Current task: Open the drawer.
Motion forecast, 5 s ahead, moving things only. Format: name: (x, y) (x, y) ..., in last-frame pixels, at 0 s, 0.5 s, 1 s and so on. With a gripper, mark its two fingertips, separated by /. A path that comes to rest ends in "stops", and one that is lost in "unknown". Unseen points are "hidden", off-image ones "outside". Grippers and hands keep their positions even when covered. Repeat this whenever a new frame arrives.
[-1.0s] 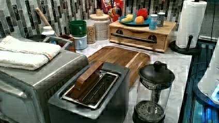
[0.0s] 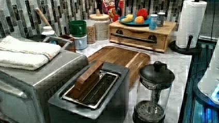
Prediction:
black robot gripper: (101, 14)/(116, 8) (112, 20)/(122, 15) (121, 24)/(127, 19) (124, 26)/(130, 20) (120, 28)/(125, 22) (120, 34)/(126, 28) (123, 41)/(128, 34) (125, 44)/(130, 37) (125, 47)/(131, 38) (123, 46)/(131, 38) (120, 46)/(131, 39)

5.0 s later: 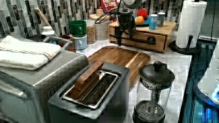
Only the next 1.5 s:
wooden drawer with black handle: (142, 35) (136, 40) (132, 44) (130, 45)
black robot gripper: (120, 46)/(131, 39) (113, 53)/(123, 45) (107, 59)/(117, 50) (105, 61)/(115, 52)

